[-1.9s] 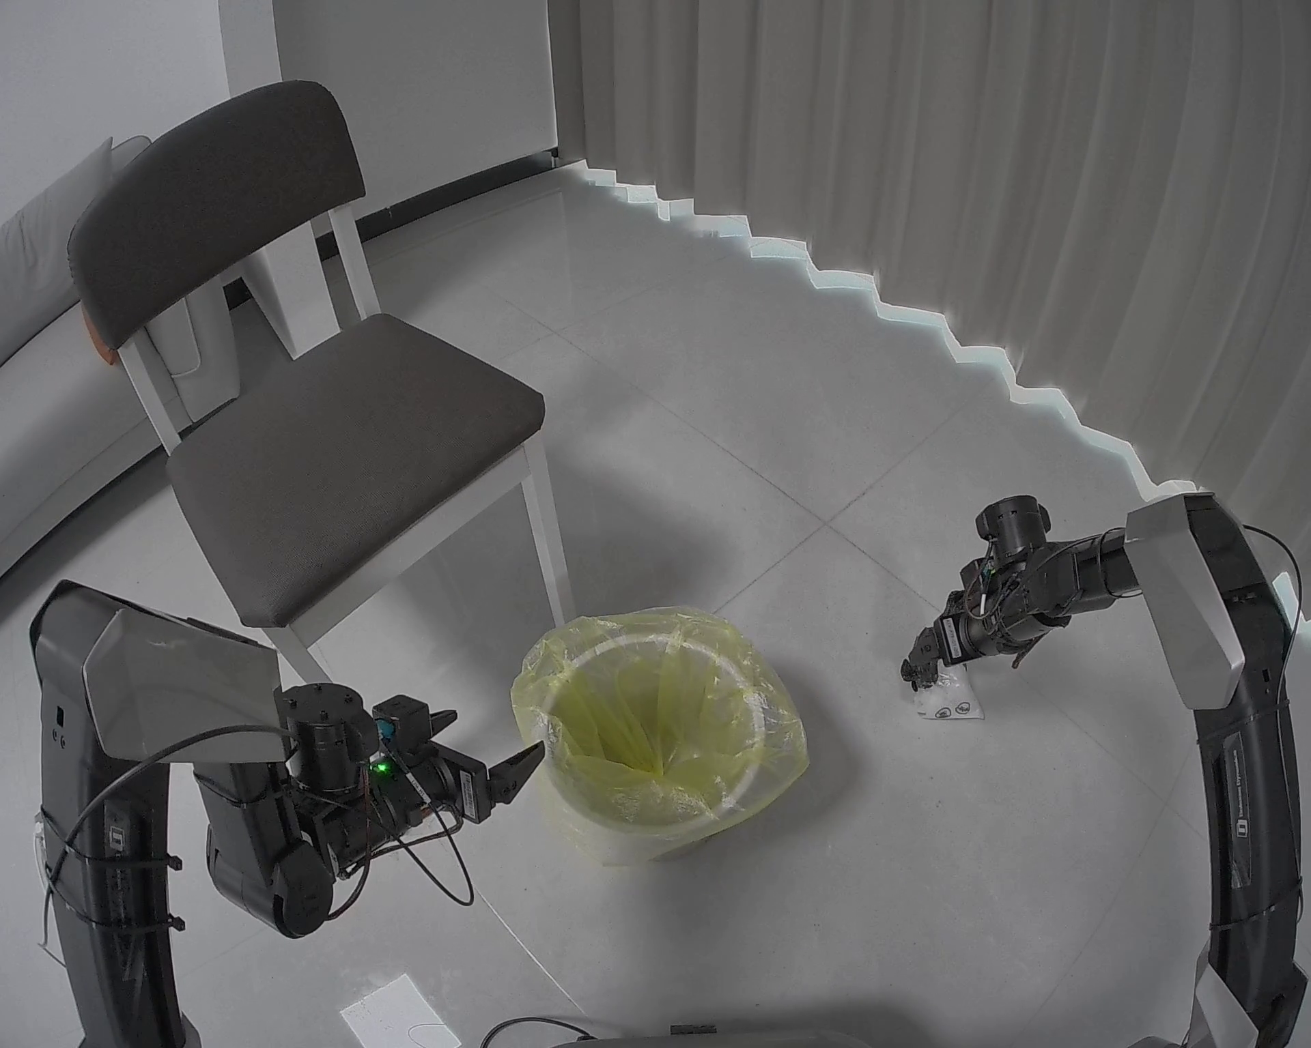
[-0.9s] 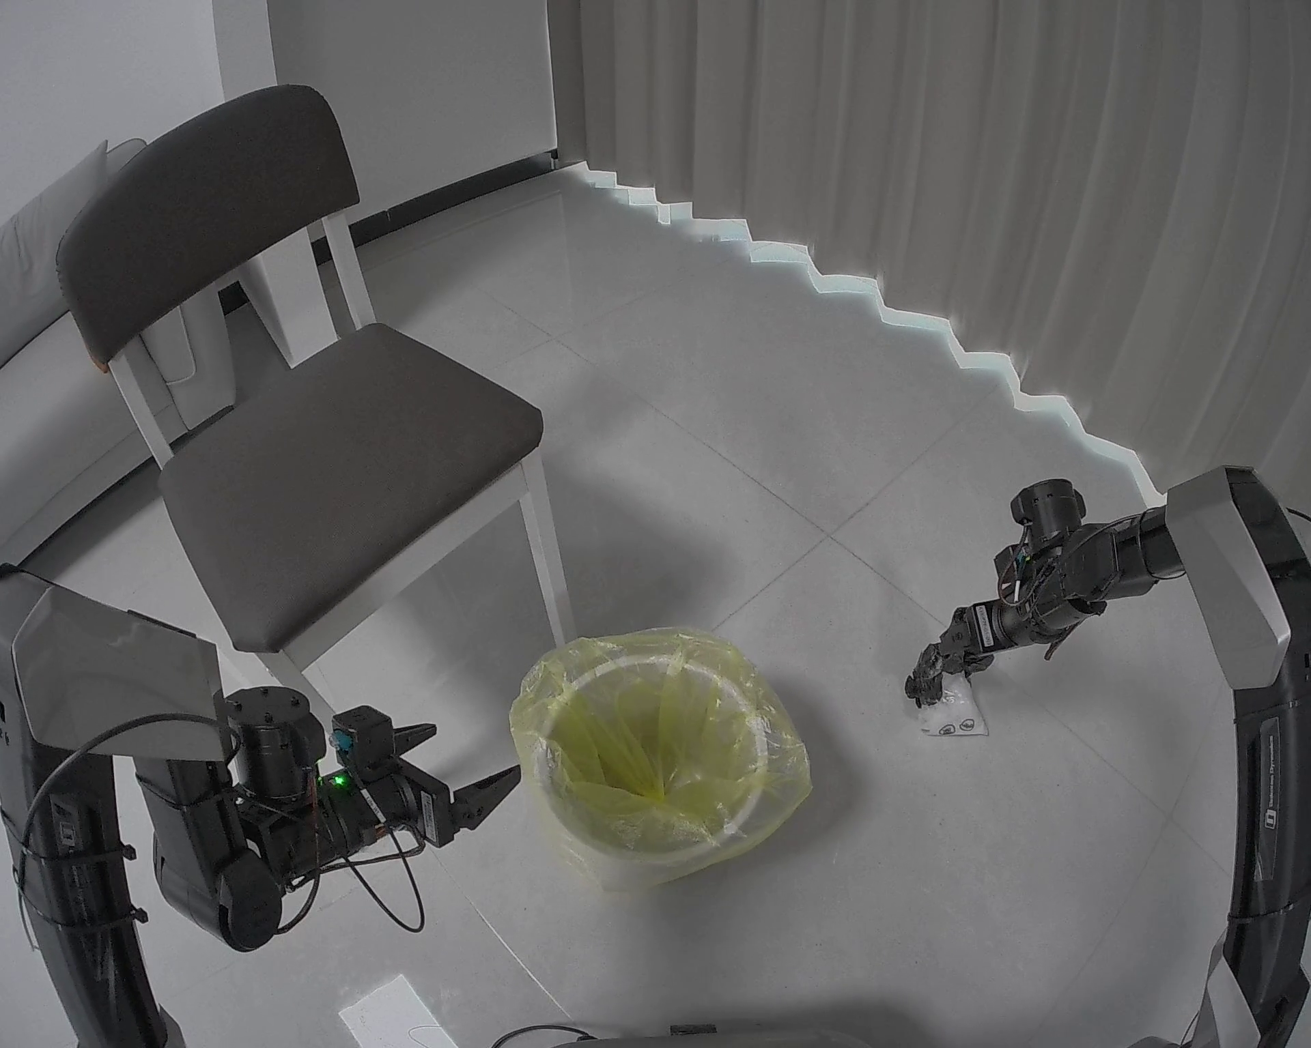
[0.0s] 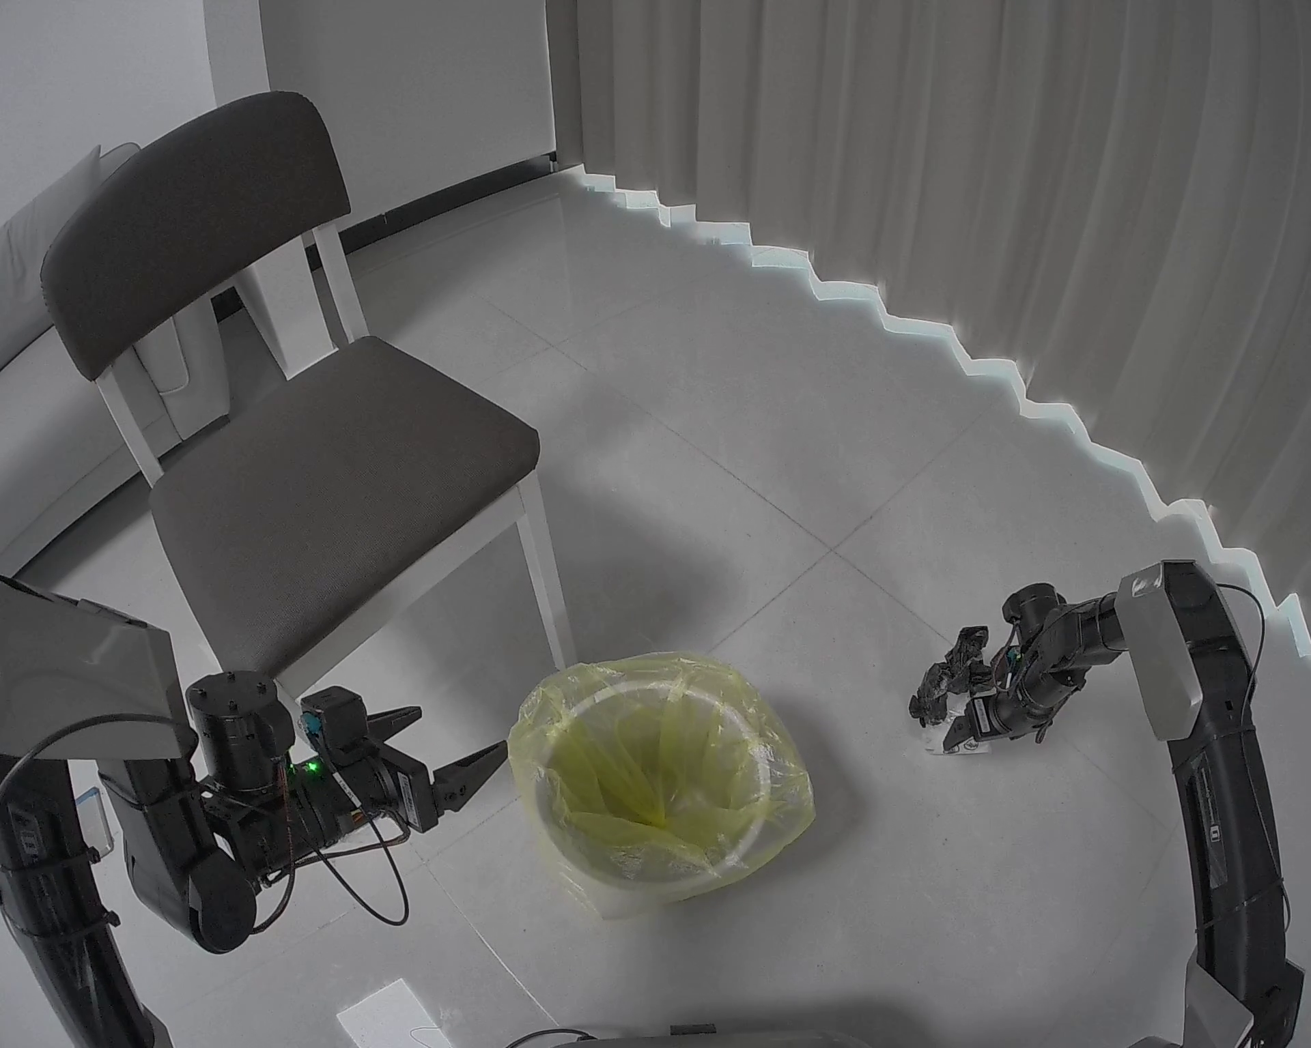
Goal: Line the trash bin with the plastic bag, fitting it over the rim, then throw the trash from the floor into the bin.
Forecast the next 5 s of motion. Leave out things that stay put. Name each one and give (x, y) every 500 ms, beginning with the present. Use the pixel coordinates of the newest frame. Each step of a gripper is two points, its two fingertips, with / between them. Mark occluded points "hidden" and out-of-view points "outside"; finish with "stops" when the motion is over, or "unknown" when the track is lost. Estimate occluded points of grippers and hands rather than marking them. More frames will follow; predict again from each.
crumpled black plastic: (950, 678) (962, 716) (965, 725) (965, 725) (965, 725) (965, 725) (950, 712) (879, 650) (807, 587) (741, 679) (675, 770)
white printed wrapper: (955, 723) (964, 761) (967, 770) (967, 770) (967, 770) (967, 769) (952, 757) (875, 704) (799, 651) (742, 741) (685, 831)
robot's left gripper: (423, 718)/(505, 756) (414, 709)/(497, 747) (410, 707)/(494, 745) (412, 703)/(495, 742) (415, 700)/(498, 738) (413, 699)/(497, 737) (414, 698)/(497, 736) (411, 702)/(495, 741) (394, 721)/(478, 759) (347, 727)/(431, 760) (327, 721)/(410, 751)
robot's right gripper: (952, 746)/(1014, 737) (962, 684)/(1025, 677) (962, 656)/(1024, 650) (955, 704)/(1016, 695) (949, 754)/(1009, 744) (949, 738)/(1009, 728) (976, 726)/(980, 726) (981, 617)/(984, 616) (834, 595)/(838, 593) (721, 734)/(726, 731) (673, 794)/(677, 790)

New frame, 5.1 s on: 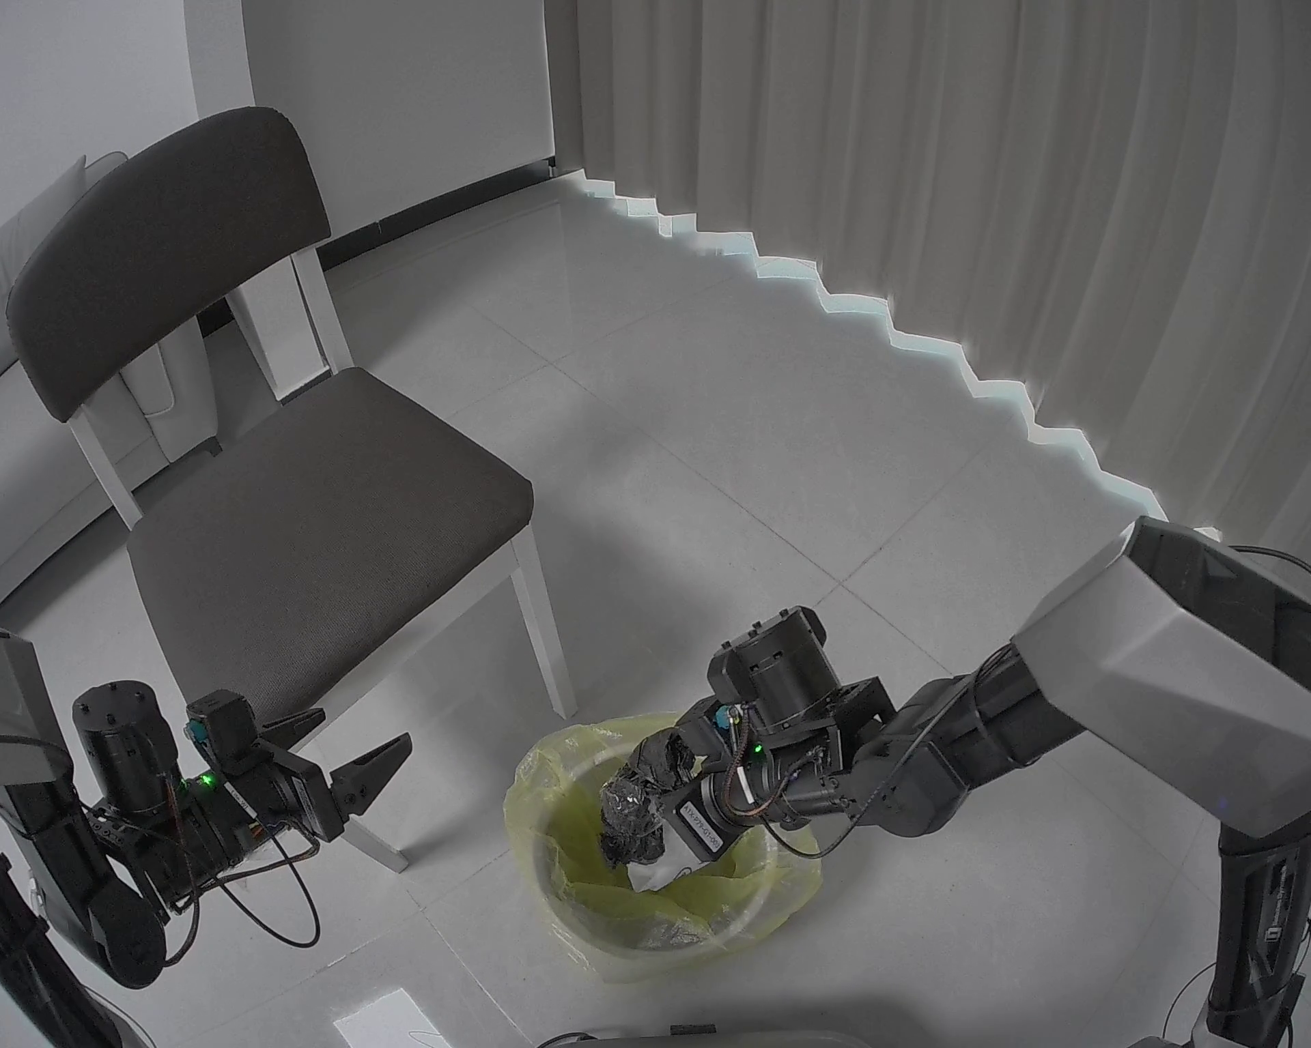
crumpled black plastic: (662, 788) (639, 851) (617, 888) stops
white printed wrapper: (674, 849) (678, 872) (680, 890) stops
robot's left gripper: (326, 720)/(409, 750) (323, 719)/(406, 748) (326, 731)/(409, 760) (343, 786)/(426, 809) (259, 657)/(347, 684) (153, 608)/(232, 652) (87, 763)/(159, 846) (51, 844)/(144, 897) (66, 867)/(158, 914) (71, 878)/(165, 928) (66, 877)/(160, 925)
robot's right gripper: (669, 799)/(673, 796) (648, 835)/(682, 804) (657, 828)/(731, 765) (728, 776)/(808, 717) (932, 621)/(1030, 576) (1232, 587)/(1305, 570) outside (1252, 860)/outside (1265, 848)/outside (1248, 867)/outside (1256, 858)/outside

